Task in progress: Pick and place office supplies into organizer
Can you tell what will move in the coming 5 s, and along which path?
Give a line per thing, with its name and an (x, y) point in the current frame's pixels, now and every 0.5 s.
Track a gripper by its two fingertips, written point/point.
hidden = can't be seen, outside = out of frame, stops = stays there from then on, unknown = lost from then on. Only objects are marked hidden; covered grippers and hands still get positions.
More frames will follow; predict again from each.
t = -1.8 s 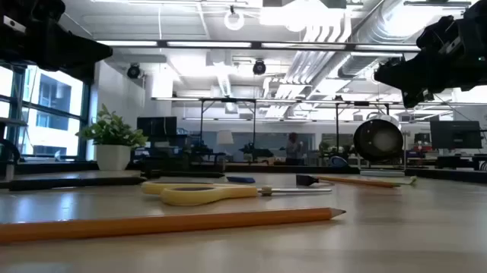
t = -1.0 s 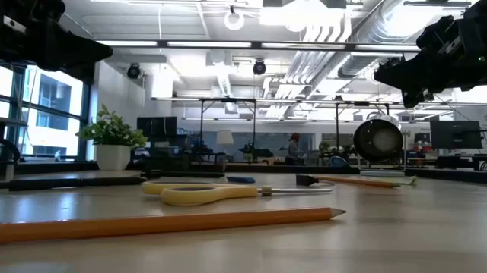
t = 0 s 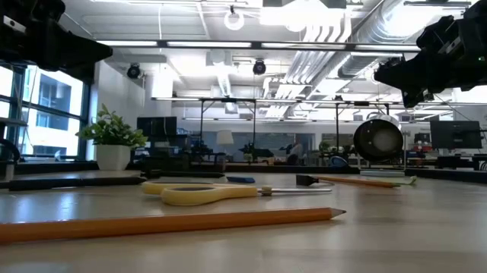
orange pencil: (356, 181) (356, 181) (356, 181) (356, 181) (356, 181) (356, 181) (356, 181) (356, 181) (360, 162) (364, 126) (360, 69)
robot's left gripper: (111, 51)/(110, 51) (111, 50)/(110, 50) (111, 35)/(110, 34) (119, 46)/(118, 45) (121, 43)/(121, 42) (133, 53)/(133, 52) (145, 66)/(144, 65) (151, 78)/(150, 77) (151, 78)/(150, 78) (151, 77)/(150, 76) (198, 36)/(198, 30)
robot's right gripper: (375, 78)/(375, 78) (374, 77)/(374, 77) (371, 79)/(371, 79) (363, 94)/(364, 98) (350, 100)/(352, 102) (343, 145)/(350, 146) (352, 173)/(361, 169) (357, 188)/(364, 185) (362, 187)/(363, 187) (364, 113)/(364, 113) (370, 68)/(371, 69)

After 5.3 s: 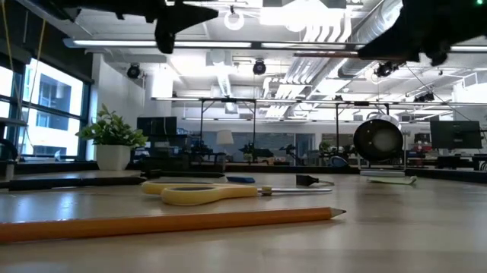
orange pencil: (352, 55) hidden hidden (274, 14) (282, 5) (277, 11) (269, 20) (265, 34) (259, 51) (251, 59) (227, 69)
robot's left gripper: (219, 12)/outside outside outside outside outside outside (243, 18)/(245, 0) (244, 6)/(244, 4) (254, 13)/(254, 13) (270, 29)/(270, 29) (236, 46)/(236, 46)
robot's right gripper: (357, 53)/(357, 53) outside outside (282, 6)/(282, 7) (281, 15)/(282, 16) outside (275, 19)/(275, 20) (273, 33)/(273, 33) (258, 58)/(258, 59) (257, 43)/(260, 49) (272, 40)/(276, 47)

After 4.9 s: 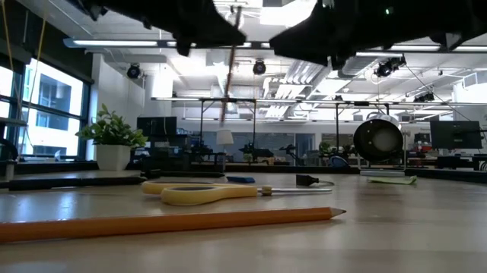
orange pencil: (231, 67) (206, 84) (185, 92) (185, 113) (188, 136) stops
robot's left gripper: (244, 42)/(245, 42) (214, 72)/(214, 72) (189, 82)/(189, 82) (189, 105)/(193, 105) (186, 111)/(194, 109) (185, 90)/(186, 85) (148, 33)/(141, 24) (101, 127)/(93, 125) (96, 151)/(88, 151) (113, 147)/(103, 144) (116, 148)/(110, 148)
robot's right gripper: (270, 43)/(274, 50) (274, 32)/(278, 41) (274, 41)/(278, 48) (277, 56)/(282, 64) (281, 63)/(285, 71) (291, 71)/(292, 78) (310, 82)/(305, 90) (300, 97)/(297, 104) (302, 96)/(298, 103) (281, 122)/(279, 126) (259, 117)/(264, 120)

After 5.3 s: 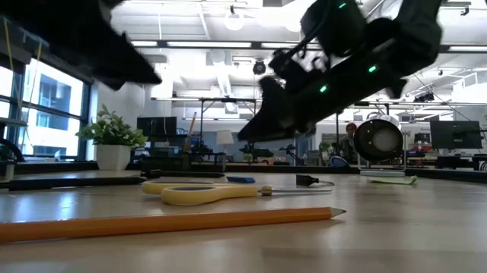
blue eraser: (240, 180) (240, 180) (240, 180) (240, 180) (235, 148) (221, 100) (196, 93) (177, 112) hidden hidden hidden
robot's left gripper: (162, 80)/(154, 72) (166, 60)/(155, 49) (157, 18)/outside (155, 19)/outside (154, 24)/(137, 5) outside outside outside outside outside outside
robot's right gripper: (237, 140)/(245, 141) (230, 178)/(239, 176) (233, 175)/(243, 172) (234, 182)/(241, 181) (227, 157)/(232, 157) (218, 95)/(221, 96) (190, 82)/(193, 84) (167, 116)/(170, 117) (170, 120)/(174, 121) (177, 120)/(187, 123) (206, 124)/(212, 125)

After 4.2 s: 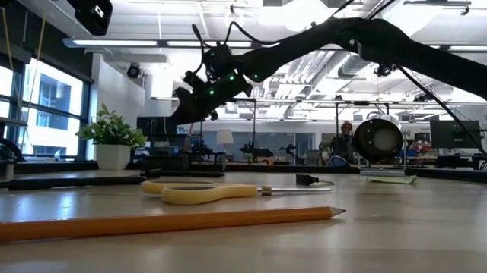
black binder clip: (151, 174) (151, 174) (151, 174) (151, 174) (151, 174) (151, 174) (151, 174) (150, 174) (154, 165) (159, 153) (172, 136)
robot's left gripper: outside outside outside (129, 58)/(122, 50) (145, 141)/(142, 140) (155, 148)/(148, 153) (157, 165)/(140, 174) (157, 175)/(146, 178) (158, 176)/(149, 178) (157, 159)/(150, 161) (181, 126)/(180, 129)
robot's right gripper: (171, 120)/(177, 122) (190, 110)/(198, 113) (221, 116)/(226, 118) (290, 105)/(289, 112) (312, 91)/(304, 100) (338, 84)/(324, 91) (354, 81)/(336, 88) (352, 81)/(336, 88) (355, 83)/(338, 89) (353, 83)/(337, 90) (360, 94)/(344, 100)

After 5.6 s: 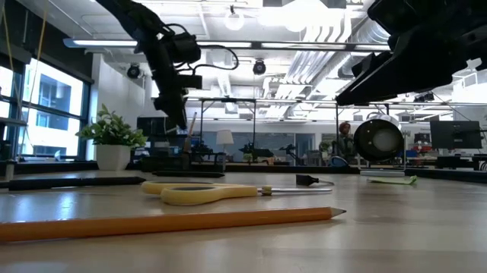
robot's left gripper: (186, 125)/(184, 128) (178, 135)/(175, 140) (123, 137)/(119, 136) (47, 114)/(34, 111) outside outside outside outside outside outside (132, 112)/(128, 114)
robot's right gripper: (351, 97)/(338, 102) (360, 109)/(347, 113) (374, 103)/(359, 110) (396, 90)/(379, 98) (389, 88)/(374, 95) (376, 93)/(363, 97) stops

